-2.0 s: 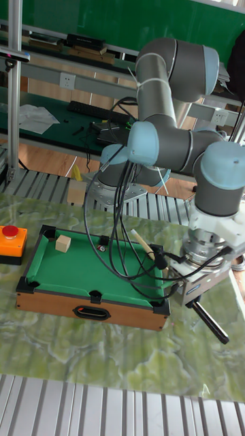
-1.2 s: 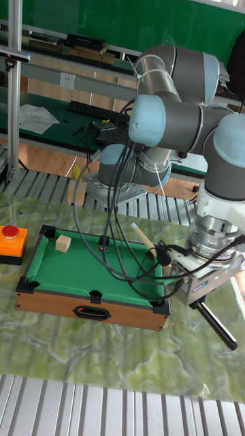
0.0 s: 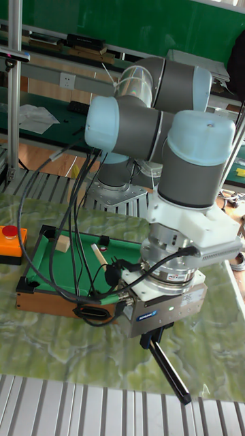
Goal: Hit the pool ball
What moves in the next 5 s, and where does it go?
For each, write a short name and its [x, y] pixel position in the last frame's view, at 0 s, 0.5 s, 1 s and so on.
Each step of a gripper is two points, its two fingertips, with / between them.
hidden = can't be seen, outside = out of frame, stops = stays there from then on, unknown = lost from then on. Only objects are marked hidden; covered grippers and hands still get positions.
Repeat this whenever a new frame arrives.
wooden pool cue with black handle: [140, 324] [136, 332] [127, 331] [111, 316] [128, 305] [153, 295] [170, 289] [175, 288] [170, 286] [167, 284] [164, 282]
robot gripper: [145, 347]/[156, 343] [139, 354]/[151, 349] [128, 351]/[141, 347] [109, 333]/[122, 331] [131, 323]/[141, 319] [163, 314]/[171, 308] [185, 307]/[190, 299] [192, 300]/[195, 292] [189, 298]/[193, 290] [186, 298]/[189, 290] [182, 297]/[186, 289]

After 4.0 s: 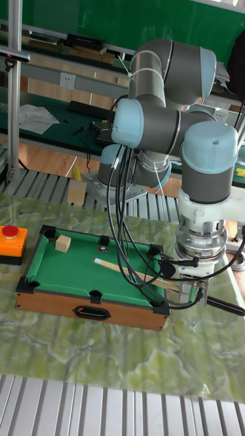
wooden pool cue with black handle: [170, 286] [167, 284] [164, 282] [167, 280] [176, 278] [164, 277] [146, 277] [143, 277] [150, 278] [149, 279] [148, 280]
robot gripper: [189, 298]/[193, 290] [186, 298]/[189, 290] [182, 297]/[186, 289] [183, 295]/[188, 287] [192, 291]/[196, 283] [181, 290]/[184, 282] [165, 290]/[168, 282] [162, 290]/[165, 282] [168, 290]/[171, 282] [168, 291]/[171, 283] [167, 292]/[170, 284]

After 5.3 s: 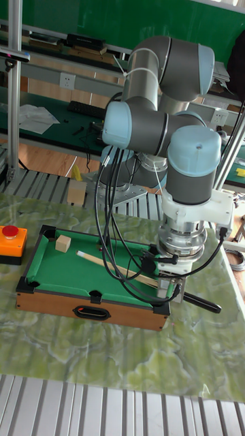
wooden pool cue with black handle: [149, 281] [150, 283] [151, 285] [151, 286] [144, 284] [143, 283] [142, 283] [139, 281] [141, 283] [143, 285] [145, 287]
robot gripper: [167, 293]/[171, 285] [169, 295]/[172, 287] [171, 297]/[174, 289] [170, 298]/[174, 290] [163, 297]/[167, 289] [161, 297]/[165, 289] [160, 297]/[164, 289] [156, 297]/[161, 289] [158, 298]/[163, 290] [161, 300]/[165, 292] [163, 302]/[167, 294]

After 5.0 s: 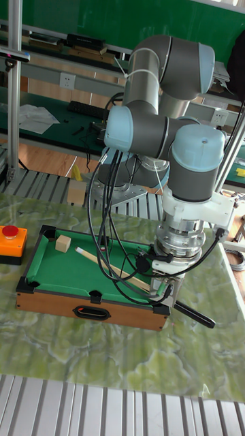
wooden pool cue with black handle: [145, 287] [144, 285] [145, 286] [146, 288] [143, 287] [139, 284] [141, 283] [145, 285] [152, 292] [159, 299] [157, 300]
robot gripper: [163, 302]/[167, 294] [161, 300]/[165, 292] [162, 302]/[167, 294] [163, 304]/[168, 296] [159, 303]/[165, 295] [154, 301]/[160, 293] [156, 300]/[162, 293] [161, 302]/[166, 295] [168, 308]/[173, 301] [176, 315]/[180, 307] [174, 316]/[179, 308]

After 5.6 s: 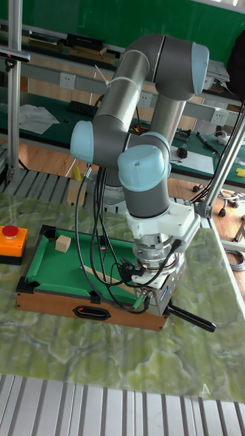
robot gripper: [165, 313]/[170, 305] [165, 314]/[170, 306] [164, 315]/[169, 307] [164, 316]/[171, 305] [165, 317]/[174, 302] [154, 325]/[164, 311] [141, 334]/[150, 324] [134, 338]/[142, 331] [131, 336]/[137, 334] [133, 322]/[139, 321] [136, 305]/[142, 304]

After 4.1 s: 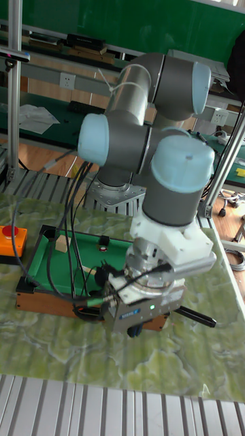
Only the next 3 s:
robot gripper: [131, 336]/[137, 334] [134, 319]/[139, 318] [136, 302]/[142, 301] [139, 286]/[144, 286] [138, 278]/[144, 278] [138, 270]/[144, 270] [138, 265]/[144, 266]

